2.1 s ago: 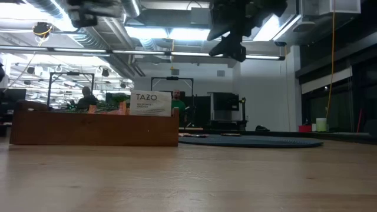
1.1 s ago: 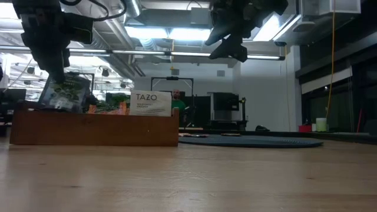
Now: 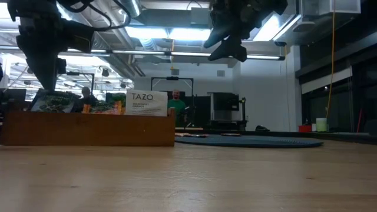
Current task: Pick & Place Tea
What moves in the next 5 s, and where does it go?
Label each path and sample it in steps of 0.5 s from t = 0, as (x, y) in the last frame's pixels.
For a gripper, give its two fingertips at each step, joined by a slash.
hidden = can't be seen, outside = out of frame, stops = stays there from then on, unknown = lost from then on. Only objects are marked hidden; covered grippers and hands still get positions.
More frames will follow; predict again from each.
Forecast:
green tea packet: (52, 107) (57, 114) (57, 114) (57, 114) (57, 114) (57, 114) (57, 114) (57, 114) (53, 114) (48, 114) (48, 114)
orange tea packet: (179, 134) (179, 134) (179, 134) (179, 134) (179, 134) (179, 134) (179, 134) (179, 134) hidden (171, 135) hidden
round blue mat: (246, 141) (246, 141) (246, 141) (246, 141) (246, 141) (246, 141) (246, 141) (251, 141) (267, 144) (263, 144) (263, 144)
robot's left gripper: (51, 92)/(49, 86) (79, 62)/(80, 53) (150, 57)/(154, 52) (168, 88)/(170, 85) (184, 89)/(186, 87) (182, 114)/(183, 114) (193, 120)/(193, 120) (183, 141)/(183, 141) (184, 139)/(184, 139) (187, 121)/(187, 121) (177, 141)/(177, 141)
robot's right gripper: (205, 48)/(210, 60) (211, 56)/(215, 66) (211, 78)/(219, 86) (202, 94)/(213, 101) (208, 100)/(216, 104) stops

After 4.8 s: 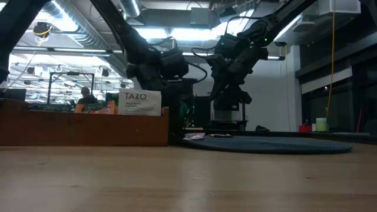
orange tea packet: (191, 137) (190, 137) (190, 137) (191, 135) (193, 132) (193, 133) (188, 131) (188, 117) (192, 75) (189, 36) (185, 20)
round blue mat: (263, 144) (262, 144) (262, 144) (257, 143) (254, 143) stops
robot's left gripper: (183, 137)/(183, 137) (176, 142)/(176, 142) (175, 142)/(175, 142) (180, 140)/(180, 140) (181, 140)/(181, 140) (182, 140)/(182, 140) (177, 134)/(177, 134) (173, 93)/(174, 90) (166, 62)/(168, 56) (164, 33)/(164, 26) (167, 24)/(167, 17)
robot's right gripper: (210, 101)/(214, 105) (210, 102)/(214, 107) (207, 116)/(217, 127) (196, 127)/(205, 138) (191, 120)/(197, 130) (196, 126)/(200, 133) (196, 128)/(196, 128) (195, 112)/(195, 112) (200, 67)/(200, 67) (196, 34)/(196, 34) (194, 19)/(194, 19)

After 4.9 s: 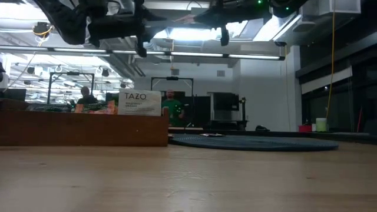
orange tea packet: (186, 19) (181, 21) (180, 20) (181, 26) (183, 24) (182, 22) (179, 21) (179, 20) (180, 20) (179, 22) (175, 23)
robot's left gripper: (167, 25)/(167, 19) (176, 21)/(176, 14) (176, 21)/(176, 15) (175, 20)/(175, 13) (173, 30)/(174, 23) (172, 30)/(173, 23) (173, 24)/(173, 18) (175, 21)/(175, 20) (175, 20)/(175, 20) (176, 21)/(176, 21) (167, 24)/(167, 24)
robot's right gripper: (194, 20)/(194, 20) (188, 20)/(188, 21) (186, 17)/(187, 17) (190, 26)/(190, 26) (191, 23)/(191, 24) (189, 21)/(189, 21) (187, 21)/(187, 21) (186, 21)/(186, 21) (184, 15)/(185, 22) (184, 22)/(185, 32) (186, 32)/(188, 42)

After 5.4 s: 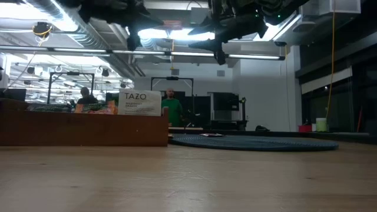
orange tea packet: (169, 25) (136, 32) (117, 51) (101, 74) (85, 96) (89, 100) (94, 105) (96, 106) (97, 110) stops
robot's left gripper: (163, 23)/(163, 23) (135, 27)/(135, 27) (107, 36)/(107, 36) (98, 65)/(98, 65) (91, 88)/(91, 88) (92, 97)/(92, 97) (98, 98)/(98, 98) (102, 99)/(101, 98) (101, 90)/(96, 82) (139, 72)/(141, 67) (149, 109)/(153, 106)
robot's right gripper: (187, 36)/(189, 46) (191, 46)/(194, 56) (195, 52)/(198, 61) (200, 59)/(203, 68) (200, 60)/(204, 69) (200, 63)/(204, 71) (200, 63)/(204, 72) (200, 63)/(204, 71) (200, 63)/(204, 71) (202, 68)/(207, 75) (193, 82)/(197, 90)

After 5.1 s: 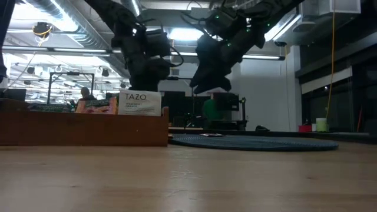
orange tea packet: (164, 135) (164, 135) (165, 135) (172, 134) (180, 134) (182, 134) (185, 134) (184, 121) (183, 107) (183, 80) (179, 58)
round blue mat: (253, 143) (253, 143) (253, 143) (256, 143) (262, 143) stops
robot's left gripper: (153, 111)/(157, 107) (151, 127)/(154, 125) (145, 143)/(146, 143) (156, 143)/(157, 143) (168, 139)/(168, 139) (171, 138)/(171, 138) (175, 136)/(175, 136) (175, 132)/(176, 132) (161, 81)/(161, 81) (158, 71)/(161, 68) (165, 58)/(170, 47)
robot's right gripper: (191, 87)/(195, 93) (194, 100)/(199, 105) (195, 109)/(201, 118) (188, 123)/(194, 133) (186, 122)/(193, 132) (186, 123)/(194, 133) (187, 124)/(195, 134) (187, 123)/(187, 124) (185, 109)/(185, 109) (186, 70)/(186, 70) (182, 53)/(182, 53)

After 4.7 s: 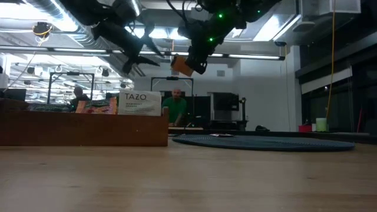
orange tea packet: (183, 65) (176, 52) (178, 50) (177, 49) (177, 49) (163, 49) (132, 47) (101, 46) (85, 58) (93, 87) (95, 102)
robot's left gripper: (161, 65)/(165, 58) (168, 55)/(173, 44) (172, 49)/(172, 47) (172, 47)/(172, 47) (172, 46)/(172, 46) (159, 46)/(159, 46) (140, 34)/(140, 34) (96, 31)/(96, 30) (86, 50)/(86, 50) (99, 80)/(99, 80) (100, 100)/(100, 100)
robot's right gripper: (187, 63)/(187, 63) (181, 51)/(181, 51) (180, 50)/(180, 50) (180, 50)/(181, 49) (183, 35)/(188, 35) (190, 41)/(195, 48) (186, 32)/(191, 42) (188, 36)/(194, 46) (218, 55)/(227, 62) (242, 64)/(250, 68) (251, 67)/(259, 69)

